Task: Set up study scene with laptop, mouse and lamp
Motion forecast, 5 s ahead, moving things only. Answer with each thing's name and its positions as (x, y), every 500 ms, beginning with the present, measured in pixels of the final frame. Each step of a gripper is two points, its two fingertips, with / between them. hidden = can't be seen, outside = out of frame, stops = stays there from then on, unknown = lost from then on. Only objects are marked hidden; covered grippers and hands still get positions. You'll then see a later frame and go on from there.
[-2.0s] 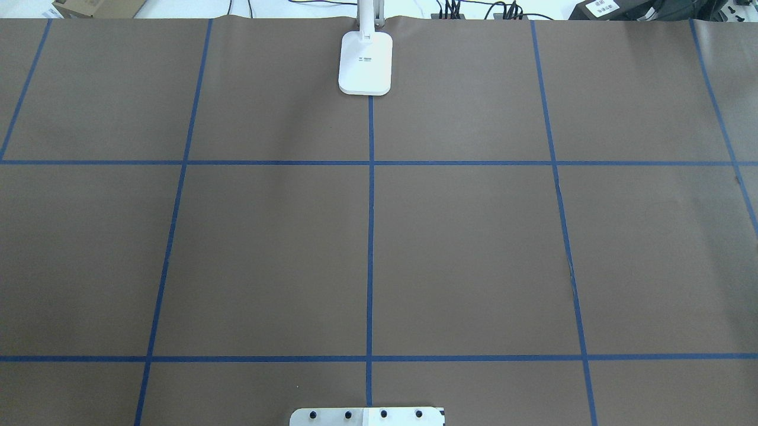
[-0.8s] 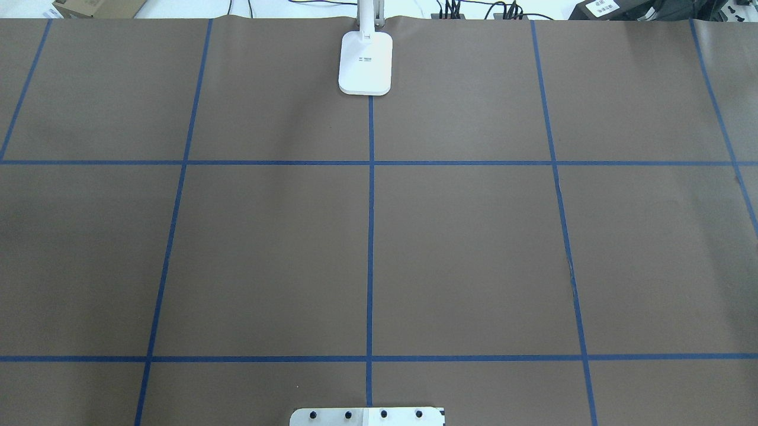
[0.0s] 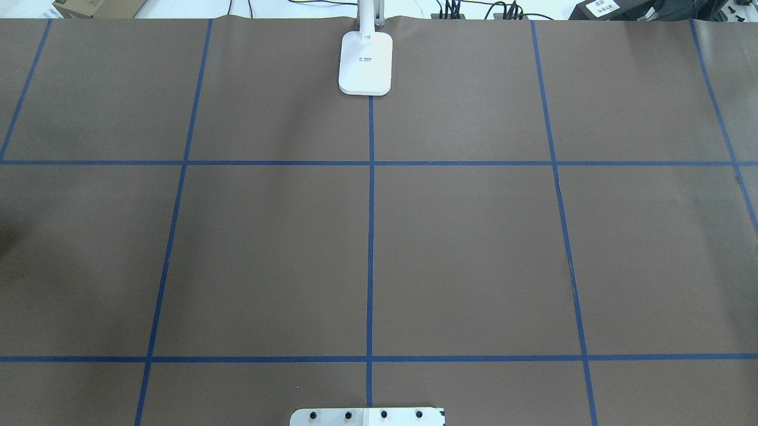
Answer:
grey laptop: hidden (22, 168) (90, 124) (178, 114) (245, 128) (307, 137) (339, 140) (351, 143) (357, 141) stops
robot's left gripper: outside outside outside (105, 22)/(106, 21) (197, 46)/(198, 44) (276, 60)/(276, 58) (320, 65)/(320, 63) (338, 72)/(338, 70) stops

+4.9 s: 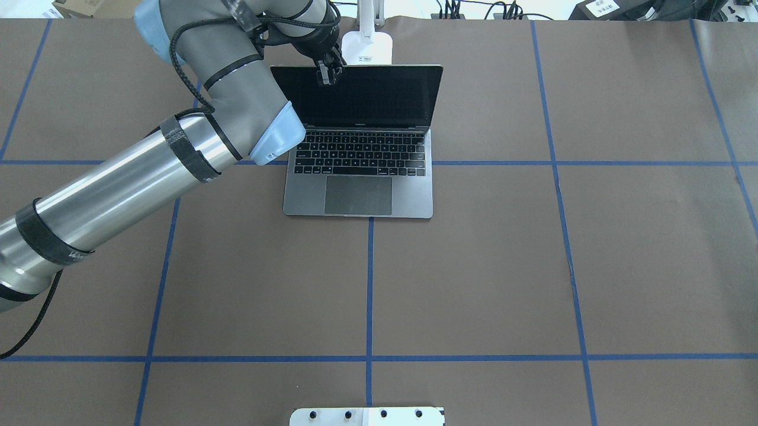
robot's left gripper: (343, 71)/(343, 69) (343, 84)/(342, 56) (341, 88)/(341, 39) (278, 117)/(293, 65) (144, 127)/(181, 88) outside/(37, 102) outside outside outside outside outside

